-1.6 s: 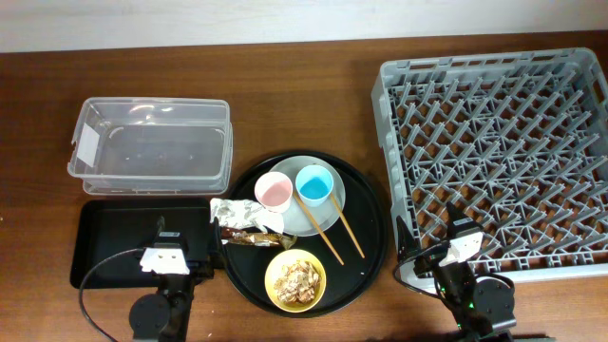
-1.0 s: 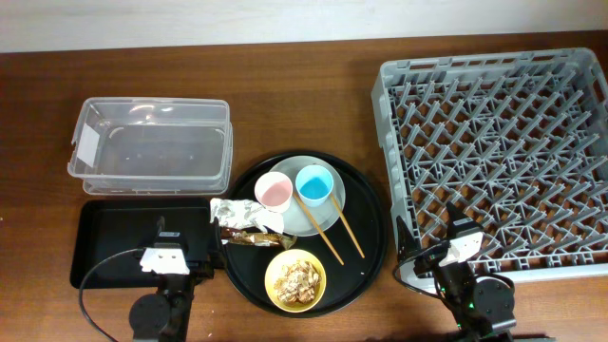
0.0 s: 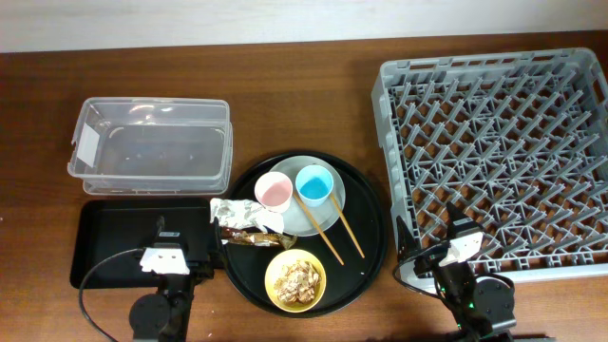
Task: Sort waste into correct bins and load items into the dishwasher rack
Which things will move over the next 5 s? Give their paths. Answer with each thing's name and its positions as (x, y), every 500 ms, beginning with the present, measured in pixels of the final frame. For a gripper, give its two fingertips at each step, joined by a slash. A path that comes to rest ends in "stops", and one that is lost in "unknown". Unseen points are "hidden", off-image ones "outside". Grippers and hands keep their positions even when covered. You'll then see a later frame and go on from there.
crumpled white napkin: (246, 215) (246, 215) (246, 215) (246, 215) (246, 215) (246, 215) (246, 215) (246, 215) (247, 215) (250, 217) (228, 193)
robot's left gripper: (165, 218)/(215, 218) (165, 218)/(215, 218) (165, 217)/(216, 219) (168, 214)/(222, 225) (169, 166)/(214, 169) (221, 209)/(241, 206) (221, 217)/(242, 209) (224, 215)/(246, 207) (224, 216)/(246, 209) (234, 213)/(234, 213) (225, 201)/(225, 201)

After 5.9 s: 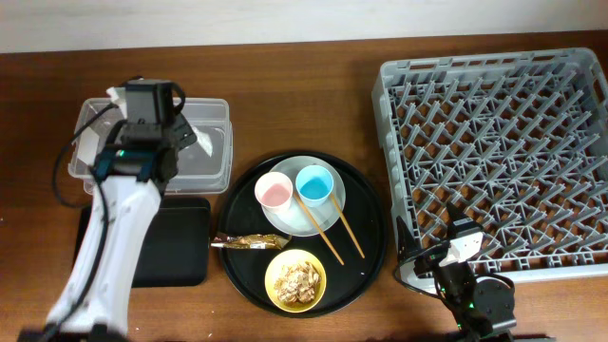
gold foil wrapper: (251, 242) (251, 242) (251, 242) (251, 242) (252, 242) (253, 242) (253, 242) (247, 237) (237, 215) (183, 158) hidden
robot's left gripper: (163, 127)/(163, 127) (158, 148)/(183, 137) (229, 225)/(252, 219) (240, 248)/(259, 234) (237, 251)/(255, 232) (240, 251)/(252, 239) (239, 248)/(248, 239) (243, 245)/(245, 243) (241, 229)/(241, 229) (178, 155)/(178, 155) (139, 150)/(169, 127)

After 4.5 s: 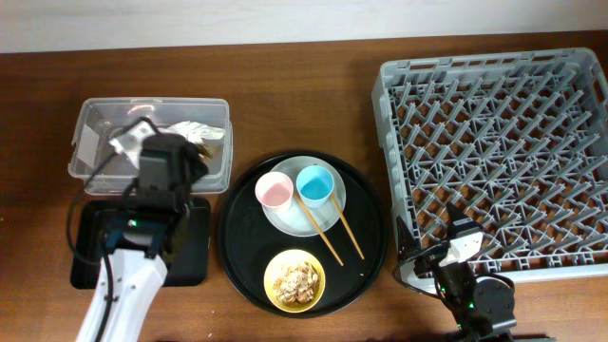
gold foil wrapper: (179, 154) hidden (143, 160) stops
yellow bowl: (295, 280) (295, 280) (295, 280) (295, 280) (295, 280) (295, 280) (293, 276) (289, 269) (233, 238) (172, 221) (143, 210)
food scraps: (296, 282) (296, 282) (296, 282) hidden hidden hidden hidden hidden hidden (174, 229) (139, 221)
robot's left gripper: (172, 151)/(172, 151) (140, 151)/(170, 129) (270, 214)/(293, 213) (322, 282)/(340, 289) (322, 277)/(333, 281) (322, 279)/(330, 282) (321, 281)/(327, 283) (319, 278)/(319, 278) (273, 251)/(273, 251) (192, 207)/(192, 207) (157, 193)/(157, 193)

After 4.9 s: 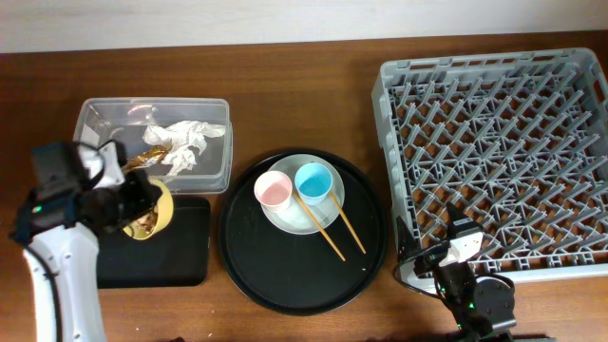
yellow bowl: (147, 209) (128, 215) (117, 208) (113, 202) (118, 199) (123, 197) (161, 205) (222, 221) (252, 242) (261, 268) (261, 268)
food scraps: (143, 219) (123, 226) (121, 243) (120, 252) (124, 250) (127, 248) stops
robot's left gripper: (161, 191)/(161, 191) (129, 205)/(129, 205) (109, 206)/(109, 206) (109, 203)/(109, 203) (108, 202)/(108, 202) (109, 199)/(109, 199) (117, 196)/(117, 196) (204, 195)/(204, 195) (285, 263)/(285, 263) (282, 283)/(293, 285) (267, 218)/(299, 221)

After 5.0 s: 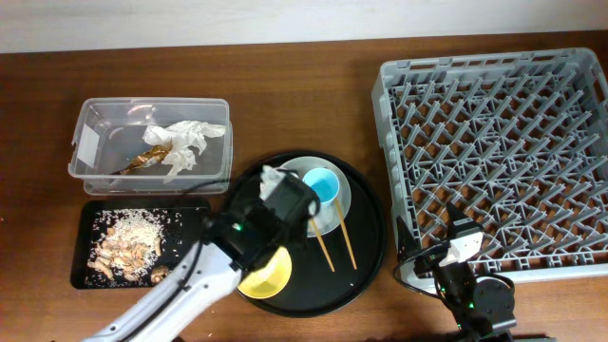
pink cup: (279, 188) (279, 188) (279, 188) (281, 179) (279, 154) (273, 143) (274, 145) (287, 153) (301, 160) (305, 160) (304, 155)
robot's left gripper: (267, 218)/(299, 221) (233, 182)/(265, 177) (249, 181)/(271, 177) (264, 181)/(264, 181) (259, 146)/(259, 146) (245, 141)/(245, 141) (249, 142)/(249, 142) (258, 149)/(258, 149) (285, 151)/(285, 151) (286, 154)/(286, 154) (284, 144)/(285, 147)
robot's right gripper: (400, 217)/(446, 204) (400, 217)/(446, 204) (400, 217)/(446, 204) (400, 217)/(446, 204) (400, 217)/(446, 204) (400, 215)/(447, 201) (398, 226)/(439, 207) (364, 188)/(392, 163) (321, 204)/(330, 157) (308, 199)/(313, 159) (307, 181)/(317, 150)

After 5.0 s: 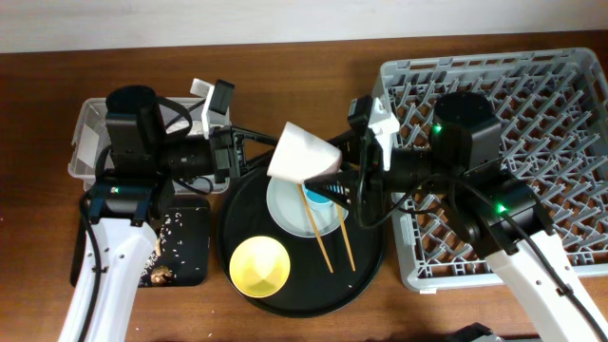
pink cup: (304, 155) (360, 163) (394, 153) (414, 131) (428, 115) (422, 120) (416, 124) stops
blue cup: (320, 188) (320, 188) (320, 188) (320, 188) (320, 188) (320, 188) (320, 188) (312, 173) (299, 148) (289, 129) (291, 130)
wooden chopstick: (342, 222) (342, 222) (342, 222) (342, 222) (342, 222) (342, 222) (342, 222) (348, 222) (359, 220) (368, 219) (368, 219)
robot's left gripper: (284, 144)/(285, 147) (250, 149)/(260, 147) (221, 161)/(250, 151) (209, 165)/(249, 151) (209, 165)/(249, 151) (209, 165)/(249, 151) (213, 164)/(250, 148) (296, 185)/(315, 183) (303, 185)/(303, 185) (262, 117)/(262, 117) (281, 129)/(281, 129)
robot's right gripper: (307, 181)/(317, 150) (344, 182)/(366, 169) (442, 184)/(470, 187) (438, 151)/(465, 153) (419, 129)/(443, 130) (407, 135)/(451, 137) (404, 143)/(448, 148) (404, 151)/(447, 157) (404, 151)/(447, 157) (379, 150)/(406, 147) (349, 172)/(341, 134)

